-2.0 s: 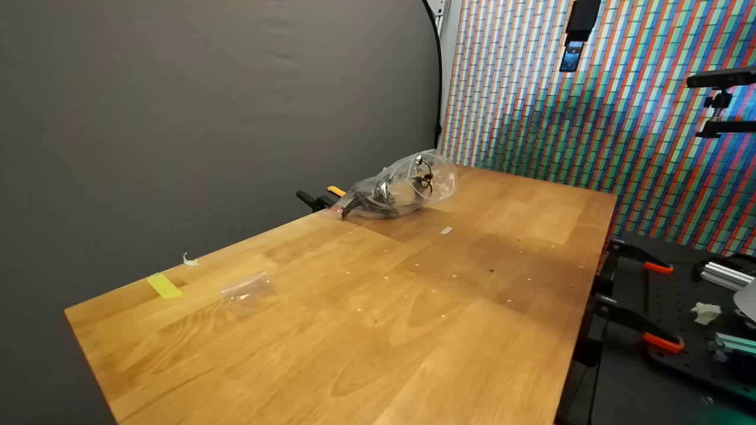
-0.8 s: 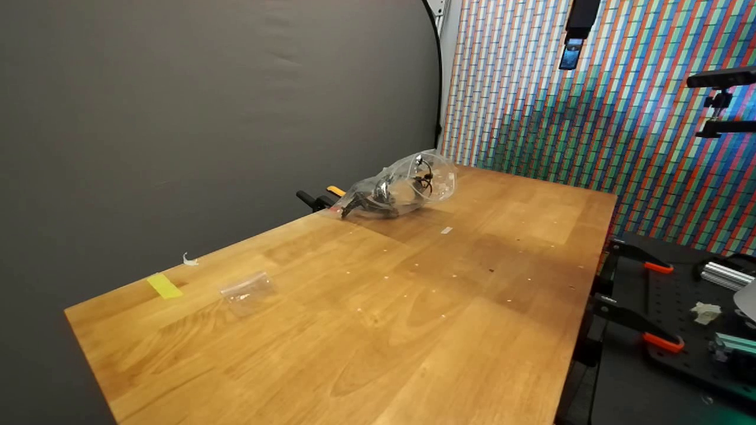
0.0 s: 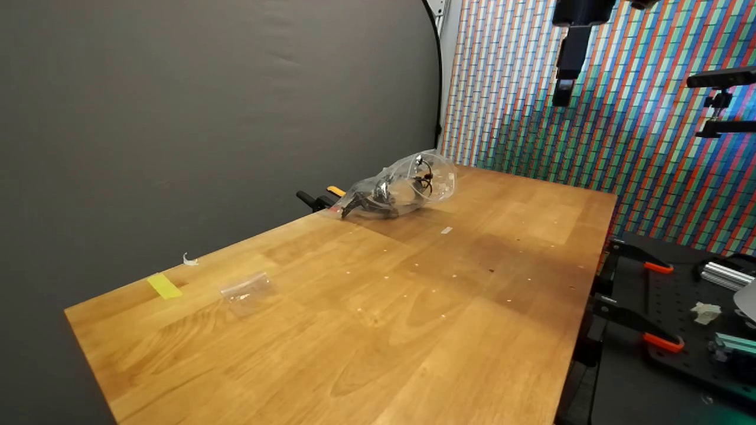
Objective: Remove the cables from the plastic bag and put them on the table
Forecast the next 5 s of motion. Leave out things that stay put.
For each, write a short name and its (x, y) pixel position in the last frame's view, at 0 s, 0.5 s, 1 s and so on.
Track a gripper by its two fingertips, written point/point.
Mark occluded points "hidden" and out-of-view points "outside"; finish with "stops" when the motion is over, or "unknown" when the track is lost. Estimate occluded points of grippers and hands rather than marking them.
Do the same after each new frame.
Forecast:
black cable harness: (392, 192) (392, 192) (392, 192) (392, 193) (392, 193) (391, 193) (389, 194) (387, 195) (383, 194) (379, 191) (376, 190)
large clear plastic bag: (399, 188) (399, 188) (399, 188) (399, 188) (398, 188) (397, 188) (396, 187) (392, 187) (387, 186) (382, 182) (378, 180)
gripper: (557, 102)/(559, 107) (522, 143)/(520, 152) (487, 168)/(477, 177) (458, 175)/(443, 183) (440, 178)/(421, 184) (426, 181)/(404, 183) (419, 192)/(397, 193) (409, 197)/(386, 197) (403, 198)/(379, 197) (395, 195)/(375, 193) (387, 196)/(379, 196)

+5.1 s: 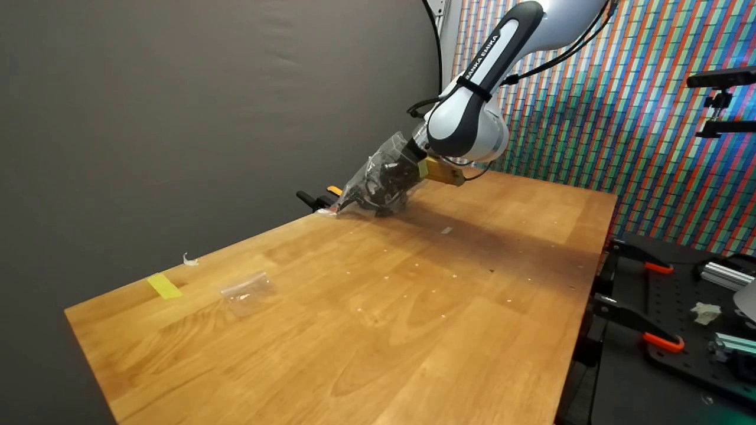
black cable harness: (376, 190) (379, 190) (383, 190) (413, 194) (444, 198) (471, 182) (498, 165) (507, 136) (474, 124) (437, 174) (411, 222)
large clear plastic bag: (378, 179) (385, 180) (391, 181) (398, 191) (404, 201) (404, 205) (404, 209) stops
gripper: (387, 197)/(379, 196) (383, 200)/(380, 200) (392, 199)/(389, 199) (426, 185)/(423, 185) (469, 176)/(466, 177) (519, 152)/(516, 153) (545, 110)/(542, 111) (572, 11)/(570, 10) outside (437, 66)/(435, 66) (397, 121)/(396, 122)

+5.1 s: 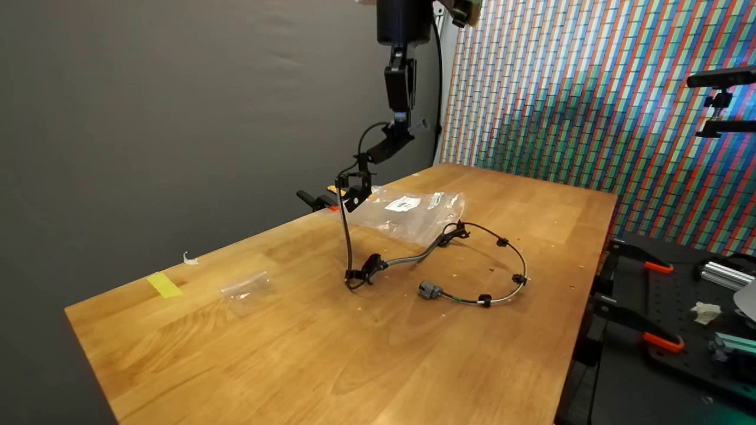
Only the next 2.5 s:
black cable harness: (404, 235) (431, 242) (444, 250) stops
gripper: (404, 136)/(402, 138) (462, 173)/(462, 175) (494, 189)/(495, 195) (487, 170)/(489, 183) (478, 135)/(481, 146) (478, 96)/(478, 100)

